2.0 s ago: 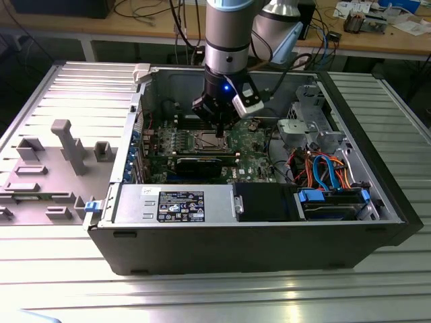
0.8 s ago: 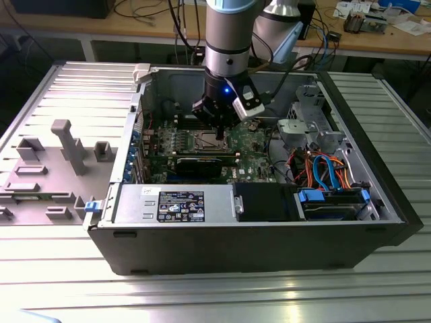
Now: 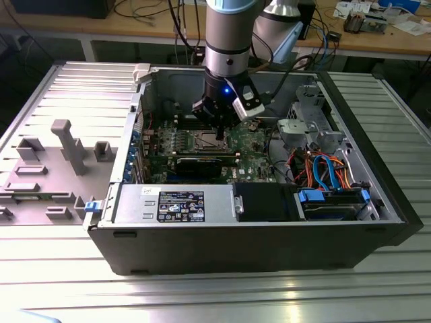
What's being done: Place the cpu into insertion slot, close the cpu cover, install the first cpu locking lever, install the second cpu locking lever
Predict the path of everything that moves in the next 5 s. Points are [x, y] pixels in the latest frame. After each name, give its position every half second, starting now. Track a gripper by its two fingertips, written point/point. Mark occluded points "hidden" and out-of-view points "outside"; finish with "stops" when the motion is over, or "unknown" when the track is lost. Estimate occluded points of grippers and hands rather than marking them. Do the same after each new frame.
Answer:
metal CPU locking lever: [223, 140] [222, 141] [222, 142] [220, 143] [219, 144] [217, 145] [215, 145] [214, 146] [213, 147] stops
gripper: [219, 141]/[219, 141] [220, 143]/[219, 143] [218, 147]/[218, 147] [216, 149]/[216, 149] [213, 149]/[213, 149] [212, 148]/[212, 148] [209, 149]/[209, 149] [206, 150]/[206, 150] [204, 151]/[204, 151] [202, 152]/[201, 152] [199, 153]/[198, 153]

